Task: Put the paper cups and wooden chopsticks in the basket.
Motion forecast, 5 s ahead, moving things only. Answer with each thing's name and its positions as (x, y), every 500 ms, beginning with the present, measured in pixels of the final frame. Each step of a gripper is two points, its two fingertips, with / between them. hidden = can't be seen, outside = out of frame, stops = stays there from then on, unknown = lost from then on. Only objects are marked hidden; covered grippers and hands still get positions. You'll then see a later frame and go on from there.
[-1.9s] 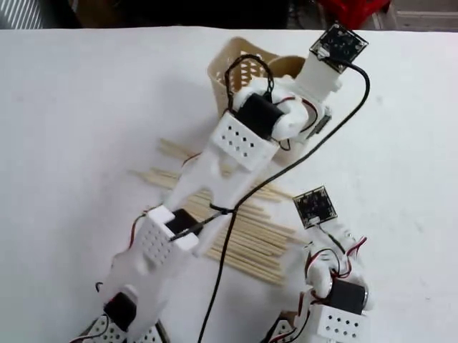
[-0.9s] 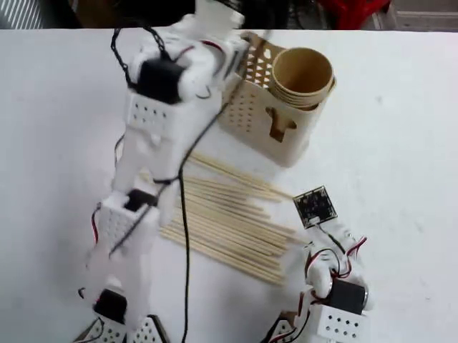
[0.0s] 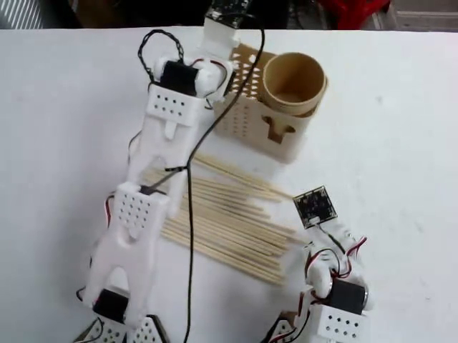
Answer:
beige perforated basket: (268, 101) (264, 104) (260, 106) stops
wooden chopstick: (219, 245) (219, 245) (219, 245) (219, 245) (219, 245) (219, 245) (219, 245) (219, 244) (220, 212) (218, 82) (220, 37)
left gripper: (205, 93)/(218, 96) (192, 90)/(206, 93) (157, 90)/(172, 91) (63, 110)/(77, 107) (79, 163)/(92, 161) (85, 188)/(98, 186) stops
right gripper: (317, 256)/(326, 252) (317, 256)/(326, 252) (317, 256)/(326, 252) (314, 253)/(323, 248) (300, 240)/(309, 233) (241, 243)/(247, 231) (205, 247)/(209, 233) (205, 240)/(208, 235) (209, 209)/(212, 205) (212, 76)/(218, 73) (211, 11)/(219, 9)

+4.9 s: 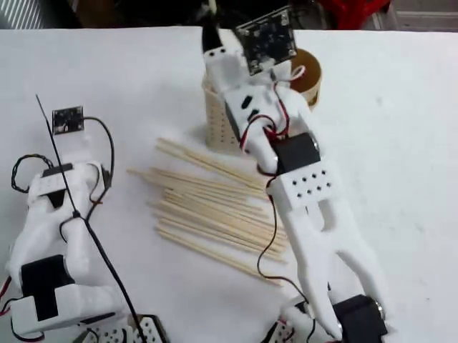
wooden chopstick: (218, 37) (228, 37) (196, 42) (181, 104) (180, 146) (180, 146) (180, 146) (179, 147) (180, 145) (203, 86) (217, 49)
wooden chopstick: (216, 169) (216, 169) (216, 169) (216, 169) (216, 169) (216, 169) (216, 169) (216, 169) (223, 175) (241, 195) (250, 207)
left gripper: (85, 190)/(97, 188) (85, 190)/(97, 188) (85, 190)/(97, 188) (85, 190)/(97, 188) (85, 190)/(97, 188) (85, 190)/(97, 188) (63, 194)/(75, 191) (31, 202)/(42, 195) (32, 202)/(42, 195) (47, 191)/(59, 186) (80, 189)/(92, 188)
right gripper: (209, 12)/(217, 10) (218, 7)/(227, 6) (225, 30)/(248, 20) (237, 83)/(263, 71) (237, 152)/(259, 139) (209, 162)/(228, 149) (179, 146)/(197, 136) (174, 148)/(185, 141) (181, 149)/(187, 146) (202, 94)/(210, 91) (213, 54)/(222, 51)

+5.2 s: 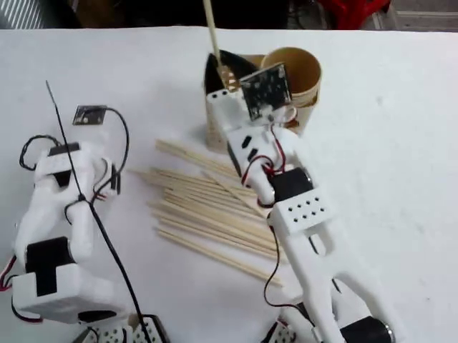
wooden chopstick: (217, 50) (239, 47) (234, 61) (221, 103) stops
wooden chopstick: (250, 207) (250, 207) (250, 207) (250, 207) (250, 207) (250, 207) (252, 207) hidden hidden (222, 50) (225, 54)
wooden chopstick: (192, 189) (192, 189) (192, 189) (192, 189) (192, 189) (192, 189) (193, 187) (196, 181) stops
left gripper: (94, 193)/(107, 193) (95, 194)/(107, 194) (95, 194)/(107, 194) (95, 194)/(107, 194) (93, 194)/(106, 194) (84, 195)/(96, 193) stops
right gripper: (212, 53)/(220, 50) (234, 47)/(243, 45) (233, 56)/(243, 53) (233, 79)/(253, 72) (230, 158)/(246, 148) (215, 193)/(225, 178) (219, 194)/(225, 186) (228, 185)/(233, 180) (224, 144)/(230, 139) (207, 10)/(215, 8) (210, 0)/(228, 0)

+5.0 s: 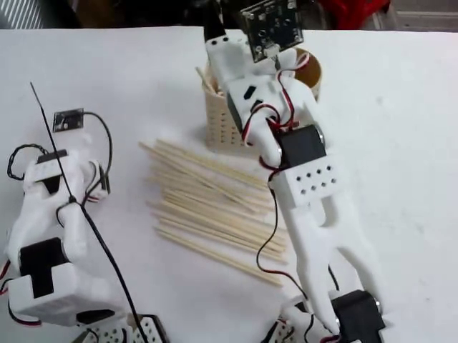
wooden chopstick: (221, 102) (221, 99) (227, 111) stops
wooden chopstick: (225, 54) (225, 84) stops
wooden chopstick: (213, 229) (213, 229) (213, 229) (213, 229) (214, 224) (216, 219) (195, 113) (192, 54) (204, 43) (214, 47) (218, 70)
right gripper: (210, 0)/(228, 0) (218, 38)/(241, 30) (192, 199)/(202, 182) (200, 225)/(208, 211) (203, 225)/(209, 215) (205, 219)/(209, 212) (192, 117)/(198, 112) (189, 49)/(197, 46) (195, 18)/(204, 17) (198, 34)/(206, 32) (196, 119)/(203, 112)

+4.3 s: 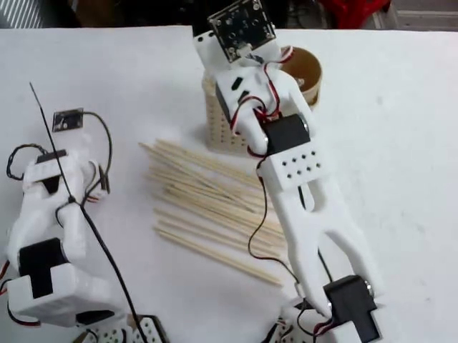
wooden chopstick: (212, 37) (216, 61) (220, 84) (225, 108) stops
wooden chopstick: (220, 258) (220, 258) (220, 258) (220, 258) (221, 249) (222, 240) (224, 118) (222, 42) (223, 50) (227, 71) (229, 84)
right gripper: (198, 0)/(208, 0) (197, 85)/(204, 80) (195, 170)/(201, 160) (194, 255)/(198, 239) (198, 246)/(201, 235) (202, 236)/(204, 230) (208, 105)/(215, 101) (208, 13)/(218, 11) (206, 32)/(219, 29) (208, 84)/(223, 76) (207, 134)/(221, 123)

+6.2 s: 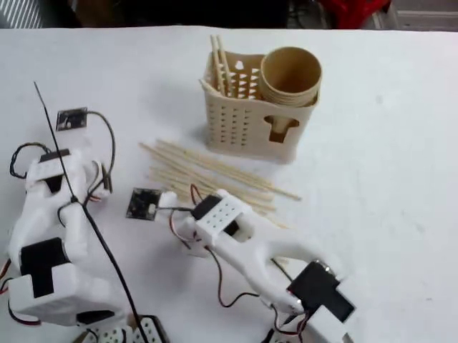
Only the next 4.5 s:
wooden chopstick: (220, 247) (222, 244) (223, 242) (224, 228) (225, 195) (224, 138) (217, 43) (219, 67) (223, 106) (223, 106)
right gripper: (190, 240)/(195, 228) (192, 237)/(196, 228) (193, 235)/(197, 227) (196, 217)/(199, 211) (199, 177)/(204, 171) (202, 110)/(208, 105) (198, 3)/(209, 1) (197, 9)/(213, 6) (200, 72)/(216, 62) (195, 194)/(203, 180)

